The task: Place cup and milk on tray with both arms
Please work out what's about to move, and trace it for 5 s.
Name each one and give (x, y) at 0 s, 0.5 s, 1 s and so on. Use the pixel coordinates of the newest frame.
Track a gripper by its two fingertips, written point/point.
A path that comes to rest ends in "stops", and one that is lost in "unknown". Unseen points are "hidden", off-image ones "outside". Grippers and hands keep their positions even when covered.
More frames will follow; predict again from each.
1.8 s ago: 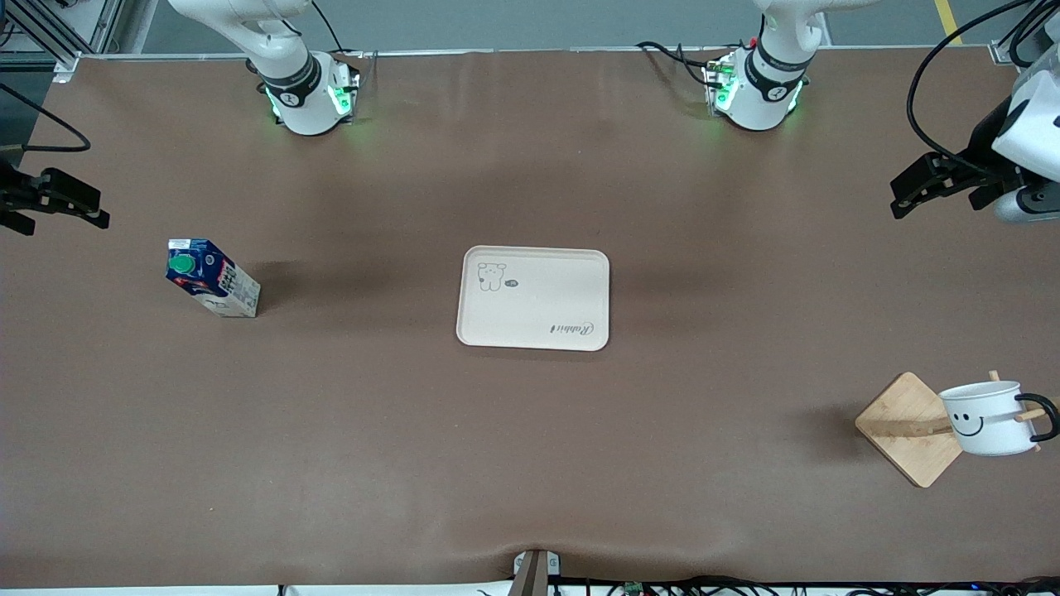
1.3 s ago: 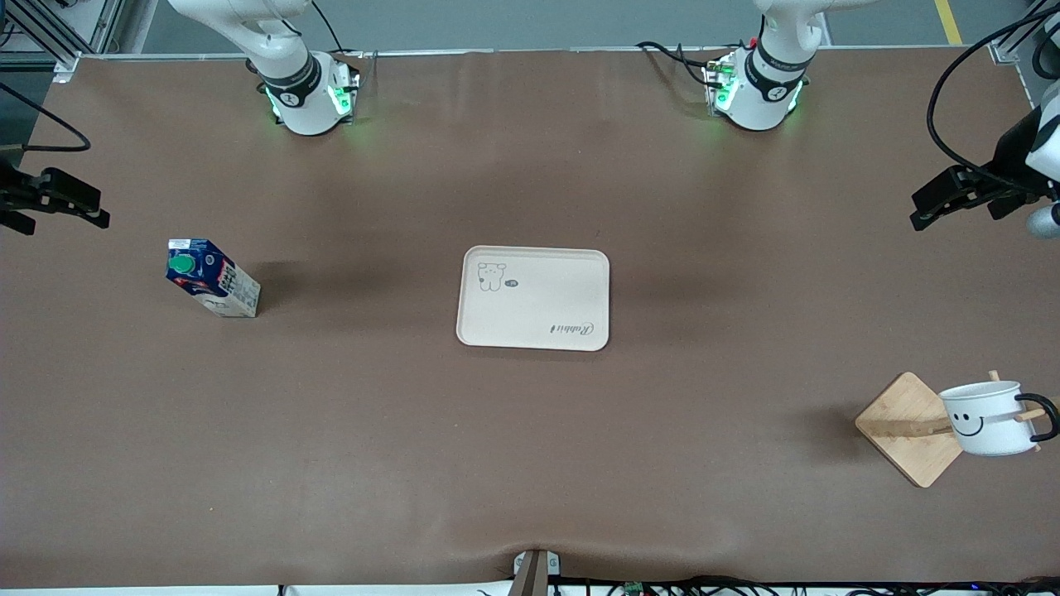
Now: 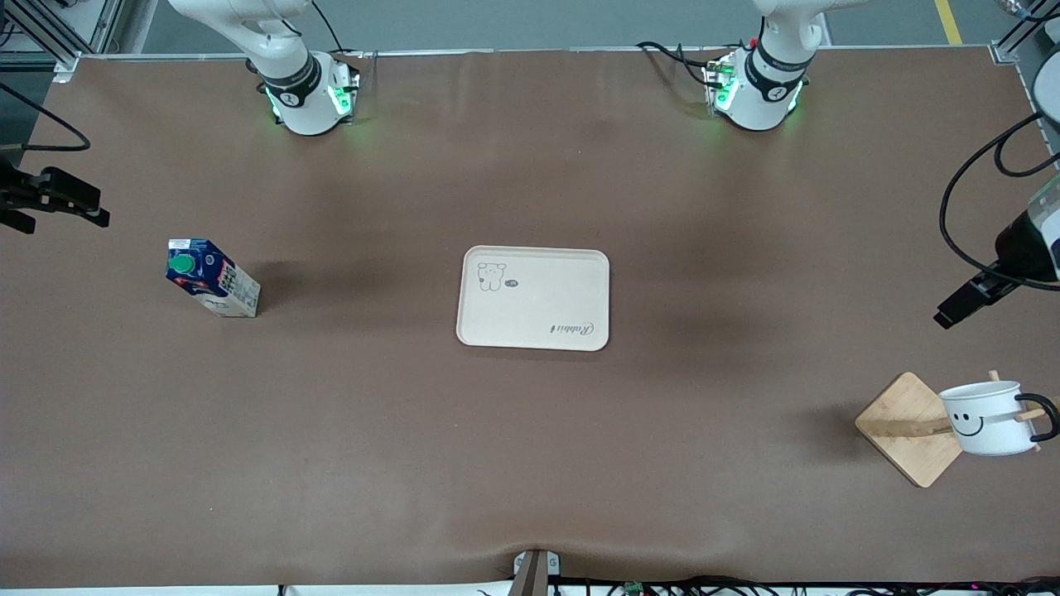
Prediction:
robot's left gripper: (943, 323)/(991, 292) (931, 359)/(975, 327) (931, 385)/(975, 350) (899, 403)/(942, 373) (901, 402)/(948, 372) (902, 405)/(949, 376) (922, 409)/(972, 379) (927, 422)/(976, 392) (935, 429)/(970, 408) (944, 426)/(957, 418) (938, 426)/(943, 424)
robot's right gripper: (36, 227)/(105, 221) (36, 227)/(104, 221) (34, 227)/(103, 221) (32, 228)/(102, 222) (23, 242)/(94, 237) (22, 242)/(93, 237) (13, 238)/(84, 234) (26, 219)/(96, 213) (43, 232)/(110, 226) stops

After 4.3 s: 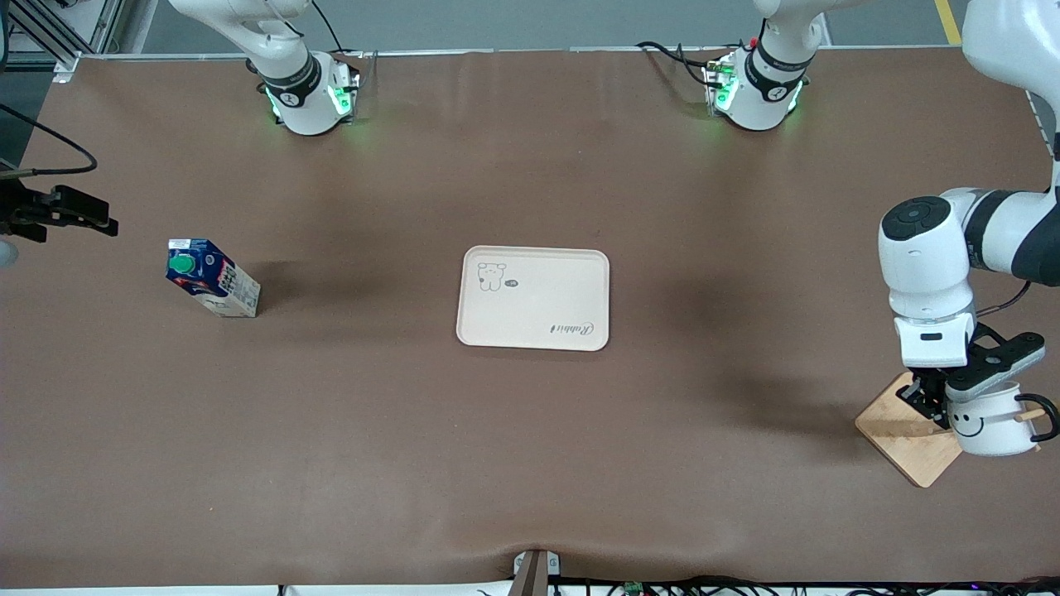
white smiley mug: (992, 417) (990, 423) (989, 428) (987, 434) (901, 399) (745, 334) (643, 299) (618, 290) (595, 281) (583, 276) (587, 274)
robot's left gripper: (943, 427)/(963, 415) (944, 425)/(948, 423) (935, 428)/(940, 426) (932, 424)/(937, 423) (854, 387)/(859, 386) (711, 320)/(715, 319) (615, 281)/(619, 281) (574, 269)/(577, 269) (559, 257)/(563, 257) (561, 252)/(564, 253) (546, 257)/(576, 259)
robot's right gripper: (47, 235)/(113, 229) (45, 235)/(111, 229) (45, 235)/(111, 229) (44, 235)/(111, 229) (44, 235)/(110, 229) (50, 239)/(115, 233) (64, 248)/(127, 243) (77, 250)/(137, 245) (106, 250)/(160, 247) (120, 250)/(171, 249) (132, 259)/(182, 259)

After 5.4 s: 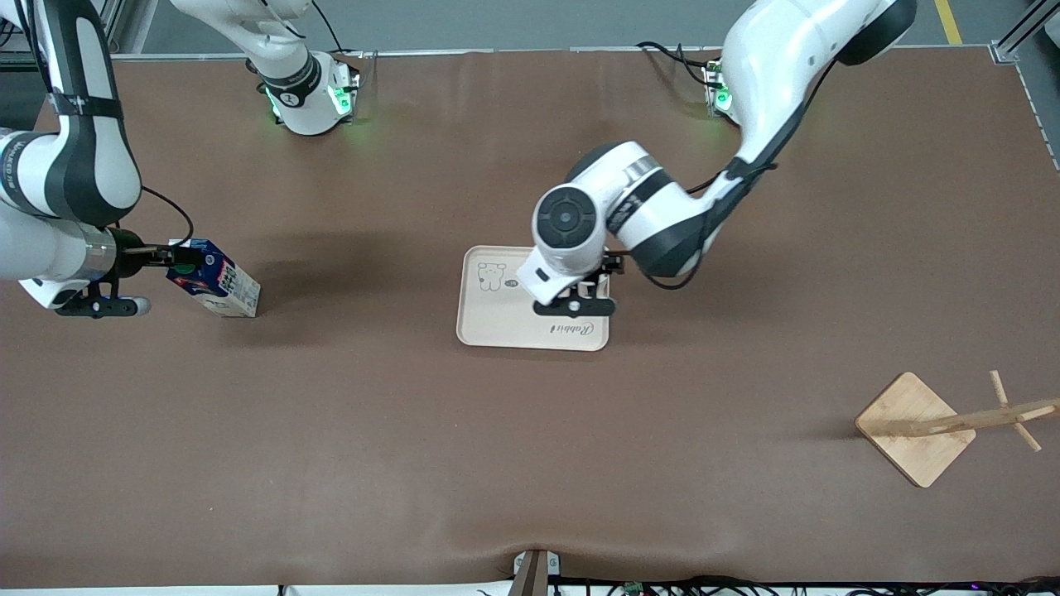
blue and white milk carton: (212, 278) (212, 278) (212, 278) (212, 278) (201, 273) (283, 278) (393, 268) (457, 270) (483, 267) stops
robot's left gripper: (552, 267)/(601, 268) (668, 294)/(727, 285) (843, 294)/(913, 282) (944, 255)/(1028, 244) (921, 222)/(1003, 214) (908, 202)/(985, 195) (894, 198)/(967, 192) (870, 205)/(943, 202) (892, 201)/(966, 197) (896, 191)/(968, 187) (896, 188)/(969, 188)
robot's right gripper: (152, 259)/(200, 259) (155, 264)/(203, 264) (165, 265)/(211, 265) (177, 263)/(211, 263) (164, 257)/(201, 254) (245, 263)/(279, 257) (379, 248)/(414, 250) (439, 258)/(471, 260) (466, 252)/(497, 254) (467, 257)/(498, 259) (465, 262)/(500, 264)

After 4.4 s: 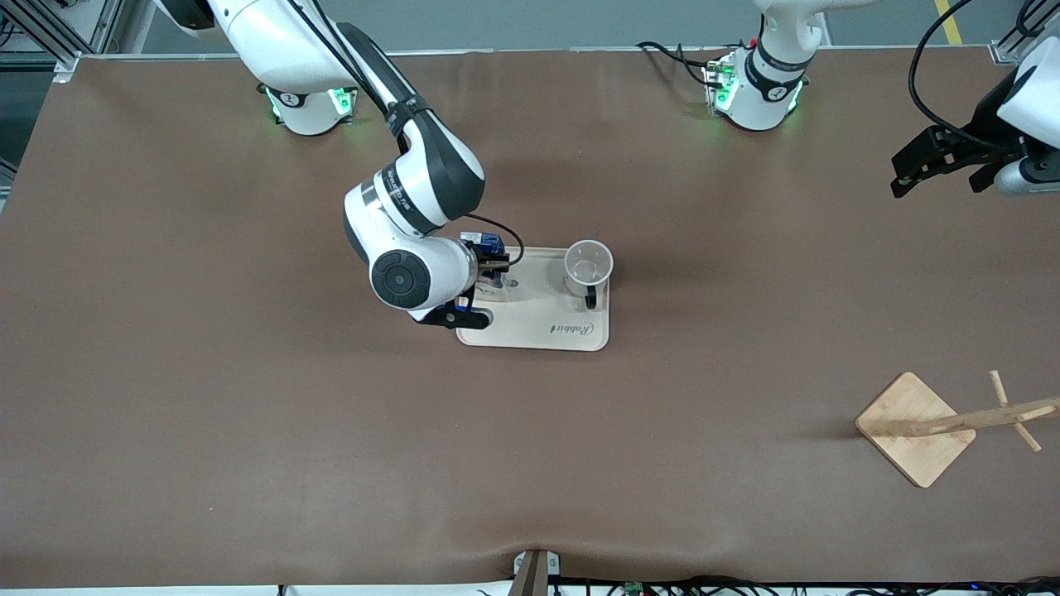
robot's left gripper: (897, 192)/(969, 187) (896, 188)/(969, 188) (896, 188)/(969, 188) (903, 181)/(979, 180) (902, 176)/(977, 176) (904, 176)/(980, 175) (902, 174)/(978, 174) (900, 170)/(975, 169) (899, 168)/(974, 168) (899, 157)/(974, 156) (901, 156)/(976, 154)
robot's right gripper: (466, 256)/(498, 258) (466, 261)/(499, 263) (458, 263)/(505, 265) (459, 263)/(505, 265) (458, 267)/(505, 269) (416, 269)/(467, 273) (286, 281)/(335, 296) (117, 256)/(170, 270) (35, 193)/(97, 200) (80, 176)/(146, 181) (72, 195)/(139, 196)

